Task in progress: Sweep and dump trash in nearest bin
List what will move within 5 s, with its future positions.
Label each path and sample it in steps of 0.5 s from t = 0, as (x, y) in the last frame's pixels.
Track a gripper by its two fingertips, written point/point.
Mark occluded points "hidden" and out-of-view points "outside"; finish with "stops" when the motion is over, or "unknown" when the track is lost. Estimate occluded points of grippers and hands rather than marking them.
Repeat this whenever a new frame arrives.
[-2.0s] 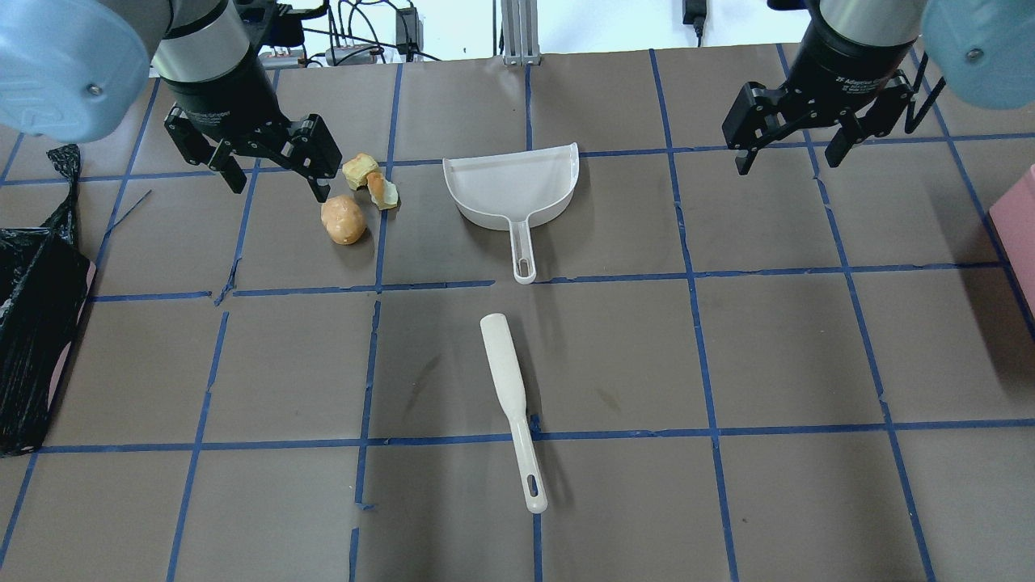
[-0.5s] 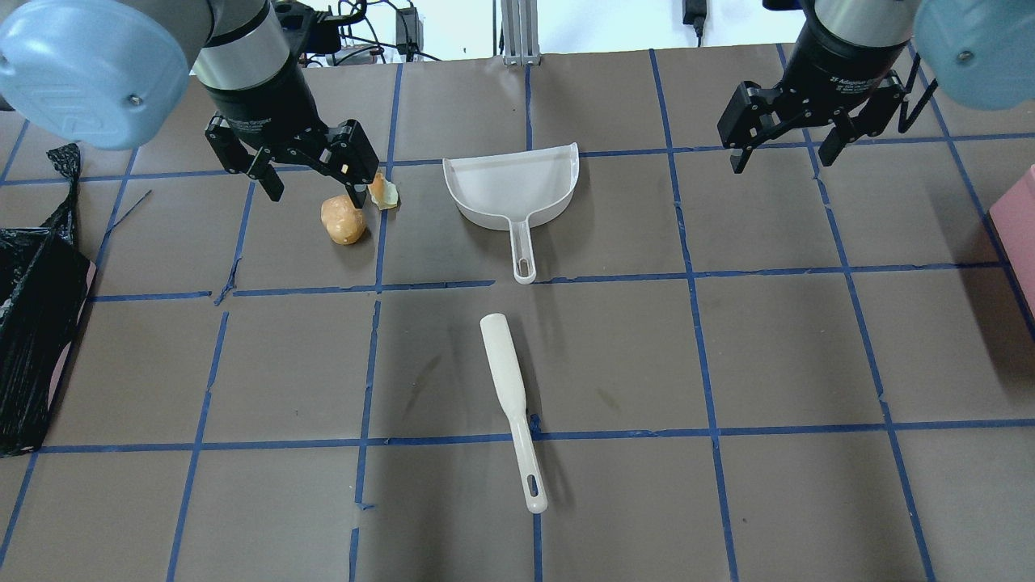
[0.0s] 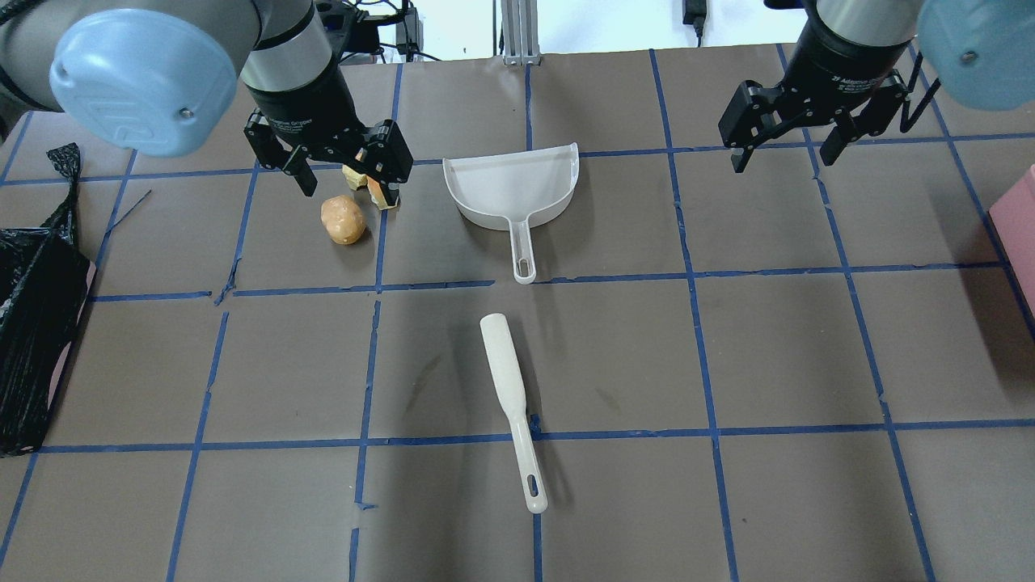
white dustpan: (513, 196) (513, 196) (513, 196) (513, 196) (513, 196) (519, 195) (526, 194) (531, 193) (527, 188) (519, 181) (482, 170)
robot's left gripper: (320, 195)/(394, 202) (399, 207)/(470, 213) (464, 229)/(527, 234) (492, 250)/(552, 251) (503, 259)/(556, 259) (517, 263)/(538, 263) (513, 249)/(534, 250) (505, 245)/(526, 246) (494, 223)/(516, 226) (477, 212)/(499, 216) (430, 191)/(453, 194)

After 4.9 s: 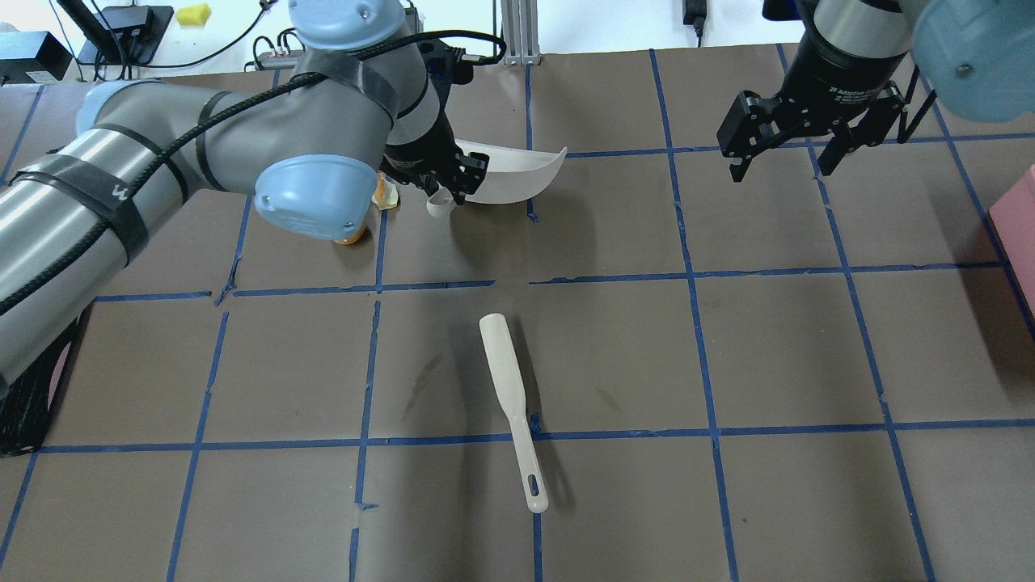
white dustpan: (493, 173) (424, 152) (320, 157) (243, 182) (219, 230) (233, 255) (245, 242) (257, 233) (263, 230) stops
robot's left gripper: (441, 197)/(464, 200) (353, 171)/(377, 174) (239, 170)/(261, 177) (117, 189)/(133, 201) (102, 236)/(110, 252) (110, 260)/(114, 277) (131, 247)/(133, 263) (148, 240)/(150, 256) (157, 242)/(159, 258) (160, 246)/(162, 261) (162, 250)/(164, 265)
robot's right gripper: (738, 175)/(820, 169) (738, 173)/(820, 168) (739, 172)/(821, 167) (738, 176)/(820, 170) (661, 237)/(735, 233) (536, 366)/(605, 342) (514, 462)/(575, 431) (511, 470)/(569, 440) (506, 486)/(560, 455) (509, 482)/(549, 458) (521, 468)/(538, 458)

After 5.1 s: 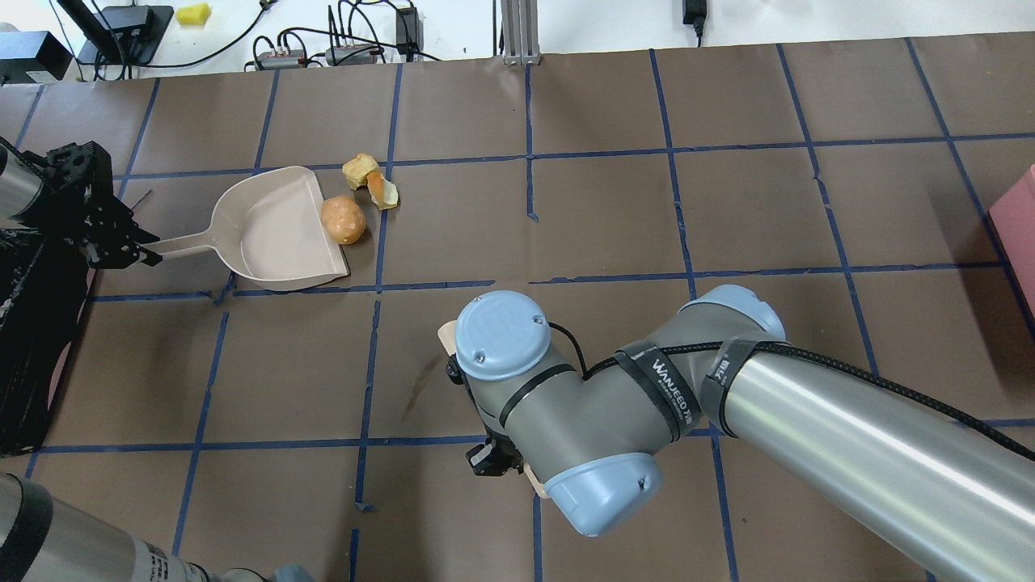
white hand brush: (492, 406) (530, 330) (561, 280) (524, 223) (468, 219) (442, 213) (418, 206) (380, 205) (331, 232) (282, 258) (274, 237)
robot's right gripper: (521, 465)/(538, 455) (543, 396)/(562, 389) (559, 341)/(579, 342) (504, 284)/(522, 288) (445, 282)/(462, 283) (435, 279)/(452, 277) (424, 274)/(441, 271) (400, 265)/(416, 261) (359, 283)/(375, 278) (312, 318)/(328, 310) (297, 298)/(314, 289)

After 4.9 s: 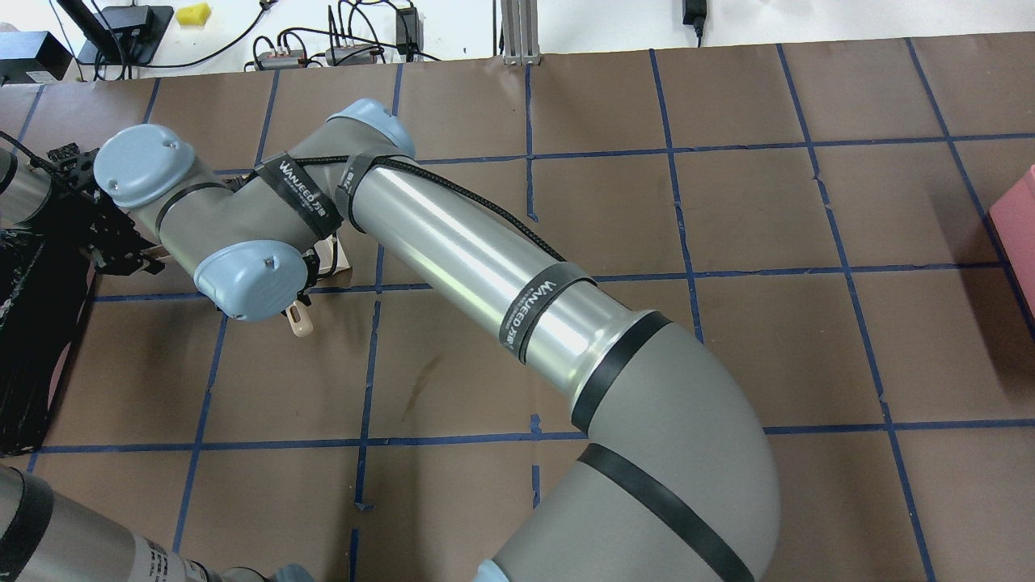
white dustpan: (264, 228) (262, 228) (263, 228) (265, 228) (265, 228) (267, 228) (278, 214) (243, 190) (135, 193) (49, 262) hidden
white hand brush: (259, 252) (348, 162) (359, 158) (328, 183) (294, 217) (276, 213) (320, 191) (432, 209) (514, 309) (508, 338) (508, 347)
round brown bread roll: hidden (251, 251) (253, 251) (256, 251) (254, 249) (257, 249) (270, 236) (234, 218) (139, 217) hidden hidden
yellowish bread chunk: hidden (320, 176) (320, 176) (312, 181) hidden hidden (288, 175) (256, 154) (154, 149) hidden hidden
white bread piece with orange crust: hidden (278, 223) (279, 223) (281, 223) hidden hidden (283, 199) (248, 181) (147, 178) hidden hidden
robot's left gripper: (164, 259)/(167, 273) (159, 259)/(162, 273) (160, 259)/(163, 273) (162, 259)/(165, 273) (162, 259)/(165, 273) (163, 258)/(166, 273) (177, 250)/(180, 263) (143, 241)/(148, 254) (24, 260)/(31, 273) outside outside
robot's right gripper: (294, 308)/(311, 300) (369, 222)/(386, 216) (390, 212)/(405, 206) (360, 236)/(375, 228) (325, 273)/(340, 265) (295, 276)/(311, 267) (346, 252)/(364, 244) (451, 270)/(471, 266) (520, 374)/(540, 370) (509, 412)/(530, 409) (511, 418)/(531, 415)

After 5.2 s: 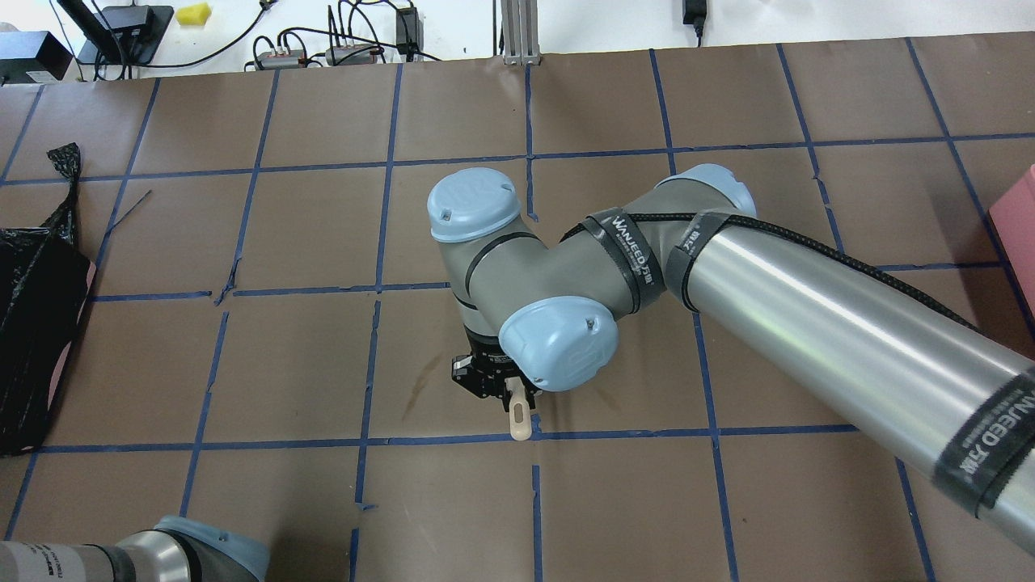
white dustpan: hidden hidden hidden hidden hidden hidden (51, 183) (205, 148) (316, 140) (386, 136) (457, 131)
robot's left gripper: outside outside outside outside outside outside outside (83, 168)/(97, 184) (261, 159)/(279, 170) (357, 161)/(376, 167) (401, 169)/(421, 173)
robot's right gripper: (511, 406)/(531, 404) (505, 401)/(524, 400) (509, 402)/(528, 401) (514, 401)/(538, 399) (504, 384)/(568, 379) (555, 286)/(625, 281) (683, 214)/(763, 203) (738, 196)/(825, 182) (738, 198)/(825, 183) stops

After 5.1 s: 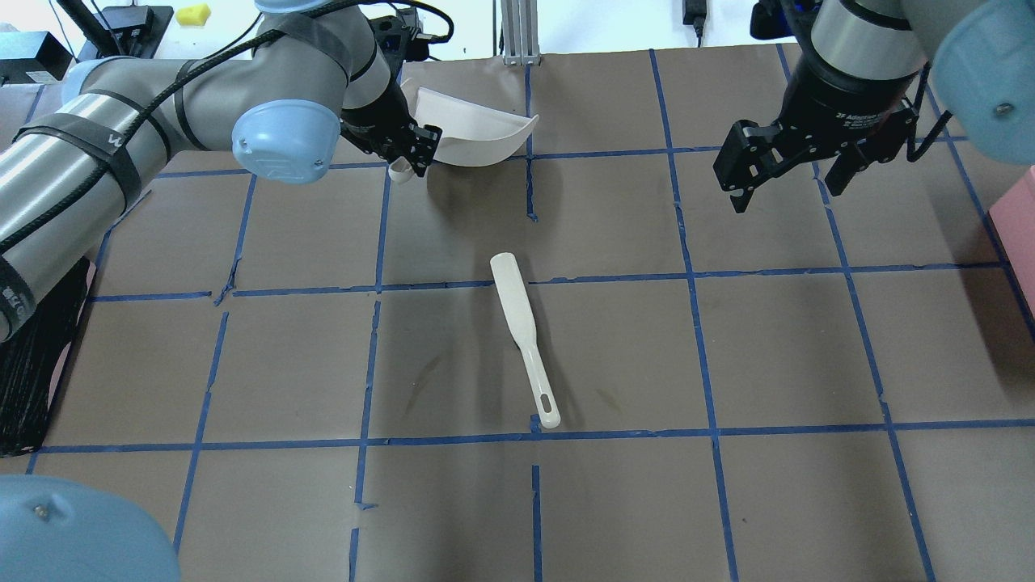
white dustpan: (464, 131) (491, 149) (502, 158) (512, 166) (520, 175) (527, 183) stops
robot's left gripper: (405, 170)/(425, 174) (447, 188)/(469, 190) (467, 206)/(488, 207) (482, 211)/(503, 212) (503, 220)/(526, 222) (480, 221)/(537, 225) (400, 197)/(468, 201) (304, 172)/(384, 173) (226, 170)/(312, 165) (220, 178)/(305, 173) (220, 178)/(305, 173)

